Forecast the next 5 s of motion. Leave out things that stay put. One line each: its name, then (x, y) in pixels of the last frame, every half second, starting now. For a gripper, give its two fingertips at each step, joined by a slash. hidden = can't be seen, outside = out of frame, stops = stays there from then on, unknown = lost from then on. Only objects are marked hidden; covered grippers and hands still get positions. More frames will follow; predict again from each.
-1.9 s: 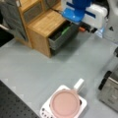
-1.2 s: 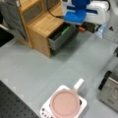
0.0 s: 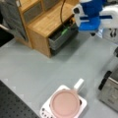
black-framed glass oven door: (116, 61) (116, 61) (116, 61) (116, 61) (116, 61) (116, 59) (114, 57) (111, 55) (108, 55) (105, 56) (104, 57)
robot gripper: (93, 35)/(113, 37) outside outside outside outside outside (112, 45)/(116, 44) (101, 45)/(116, 43) (96, 47)/(116, 45) (89, 47)/(106, 45) (86, 44)/(102, 40)

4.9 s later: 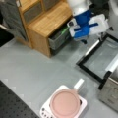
robot gripper: (85, 44)/(101, 40) (90, 44)/(107, 41) (96, 45)/(112, 41) (100, 47)/(115, 41) (104, 48)/(116, 41) (108, 52)/(116, 43) (113, 57)/(116, 46) (116, 60)/(116, 49) (116, 62)/(116, 51) (116, 63)/(116, 52) (116, 62)/(116, 55)

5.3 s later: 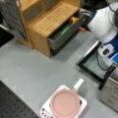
silver oven tray: (116, 66) (116, 66) (115, 66) (113, 64) (113, 64) (113, 64) (112, 64) stops
robot gripper: (116, 59)/(116, 58) (116, 58)/(116, 56) (116, 56)/(116, 55) (114, 55)/(115, 53) (114, 55)/(115, 53) (114, 55)/(115, 53) (112, 55)/(115, 52) (109, 56)/(115, 49) (106, 56)/(116, 44) (104, 53)/(116, 41) (103, 49)/(116, 38)

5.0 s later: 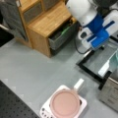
robot gripper: (103, 49)/(116, 38) (107, 54)/(116, 46) (110, 55)/(116, 48) (108, 56)/(116, 49) (106, 57)/(116, 49) (105, 58)/(116, 50) (105, 59)/(116, 52) (106, 59)/(116, 53) (110, 57)/(116, 54) (111, 56)/(113, 55) (110, 55)/(112, 54)

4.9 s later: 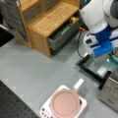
teal bowl: (116, 54) (116, 54) (115, 52) (112, 51) (102, 54) (87, 57) (73, 61) (56, 65) (39, 73) (31, 77) (32, 78)
orange toy carrot: (116, 54) (116, 53) (115, 52) (110, 51) (100, 54) (86, 59) (73, 64) (60, 71) (43, 78) (35, 82) (37, 83)
robot gripper: (110, 55)/(112, 54) (109, 54)/(111, 53) (105, 51)/(107, 50) (99, 48)/(102, 49) (90, 49)/(93, 50) (76, 52)/(79, 53) (62, 54)/(65, 55) (46, 59)/(49, 60) (29, 66)/(31, 67) (21, 70)/(24, 71) (22, 72)/(25, 73)

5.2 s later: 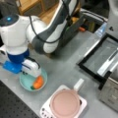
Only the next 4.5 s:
robot gripper: (24, 73)/(26, 74) (24, 73)/(29, 75) (22, 71)/(31, 75) (20, 70)/(33, 76) (19, 69)/(33, 75) (20, 66)/(33, 73) (24, 63)/(37, 72) (34, 60)/(48, 70) (45, 58)/(59, 67) (56, 54)/(70, 61)

